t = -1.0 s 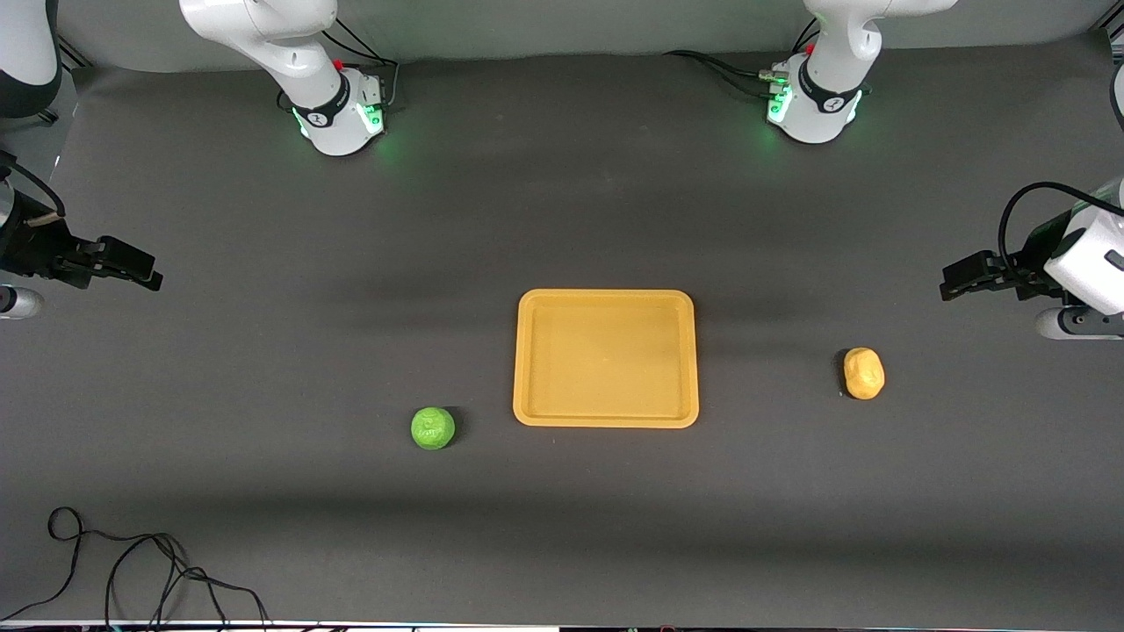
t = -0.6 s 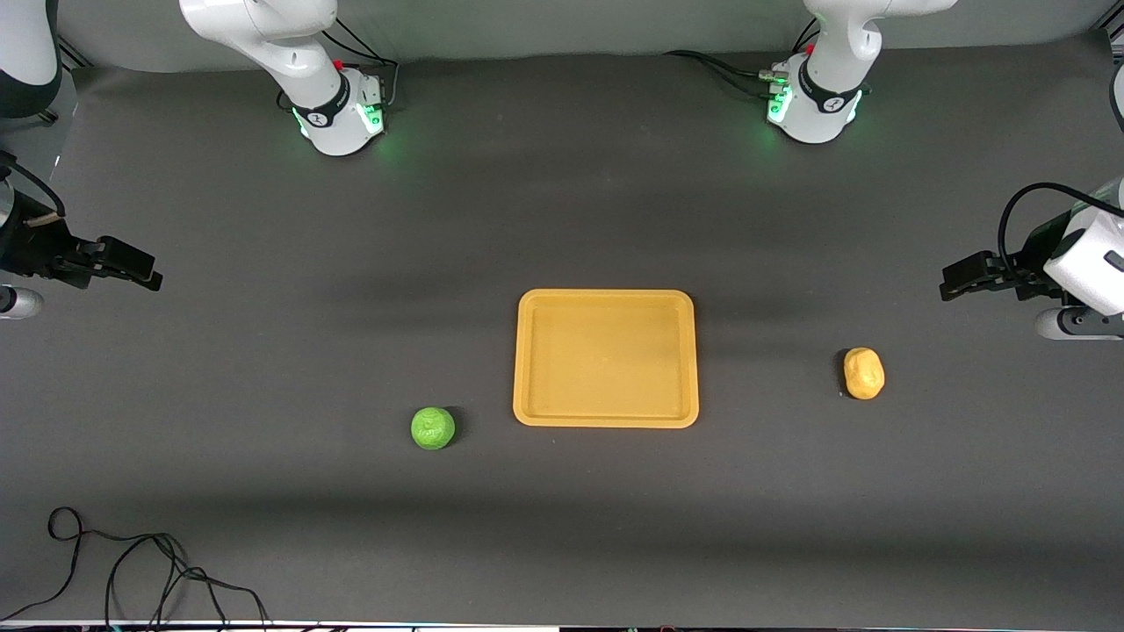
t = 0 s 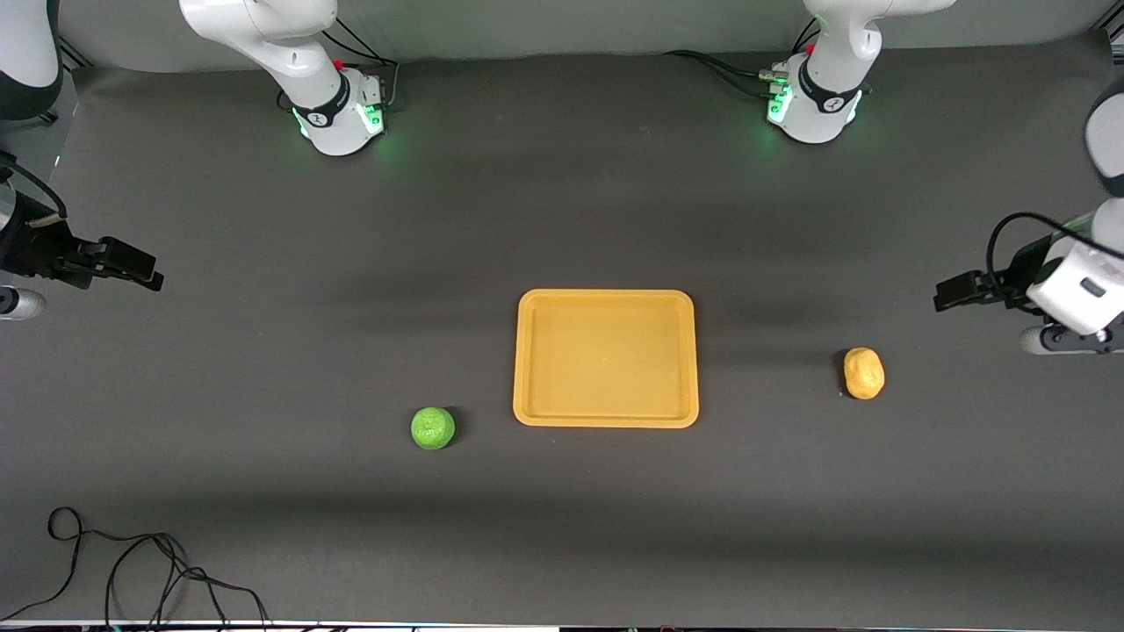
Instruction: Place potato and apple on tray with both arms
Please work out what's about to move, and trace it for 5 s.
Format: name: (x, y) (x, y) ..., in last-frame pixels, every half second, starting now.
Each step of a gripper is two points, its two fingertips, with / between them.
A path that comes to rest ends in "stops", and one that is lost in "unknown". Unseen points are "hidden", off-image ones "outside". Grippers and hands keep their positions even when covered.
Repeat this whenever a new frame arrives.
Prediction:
green apple: (432, 427) (432, 427) (432, 427) (432, 427) (432, 427) (432, 427) (432, 427) (432, 427) (430, 428) (421, 430) (415, 389)
yellow potato: (862, 372) (862, 372) (862, 372) (840, 378) (817, 384) hidden hidden hidden hidden (671, 363) (671, 363)
robot's left gripper: (939, 305)/(1003, 302) (898, 335)/(951, 333) (848, 369)/(896, 368) (835, 371)/(867, 372) (833, 385)/(866, 382) (710, 371)/(743, 368) (651, 361)/(680, 358) (654, 358)/(684, 356) (651, 360)/(698, 357) (702, 365)/(754, 357) (836, 338)/(899, 332)
robot's right gripper: (93, 282)/(158, 284) (94, 283)/(159, 286) (95, 285)/(159, 287) (96, 285)/(160, 288) (134, 303)/(201, 301) (287, 329)/(355, 329) (341, 395)/(401, 396) (386, 425)/(435, 427) (402, 427)/(448, 429) (406, 432)/(441, 434) (376, 388)/(420, 390)

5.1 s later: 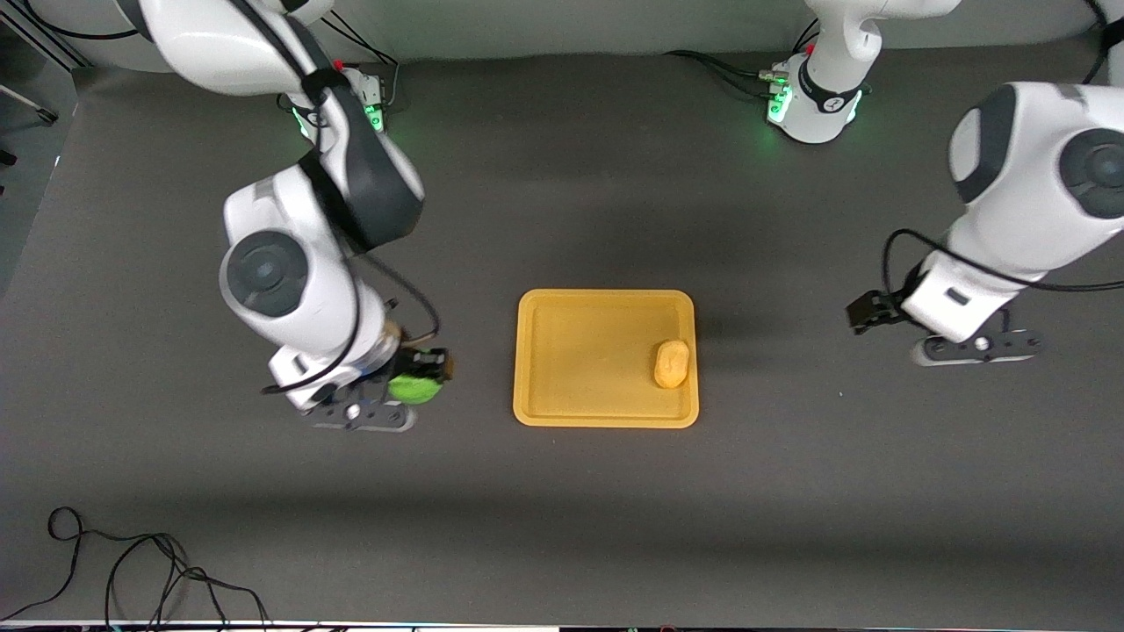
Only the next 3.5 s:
green apple: (415, 377) (572, 296) (589, 328) (599, 359) stops
robot's left gripper: (862, 328)/(926, 323) (938, 305)/(1005, 303) (948, 304)/(1017, 303) (946, 302)/(1016, 304) (930, 297)/(996, 300) (934, 299)/(1000, 302) stops
robot's right gripper: (394, 374)/(439, 377) (548, 302)/(591, 309) (577, 346)/(612, 351) (576, 358)/(610, 363) (575, 357)/(615, 363) (558, 344)/(610, 354) (420, 316)/(485, 323) (225, 295)/(293, 292)

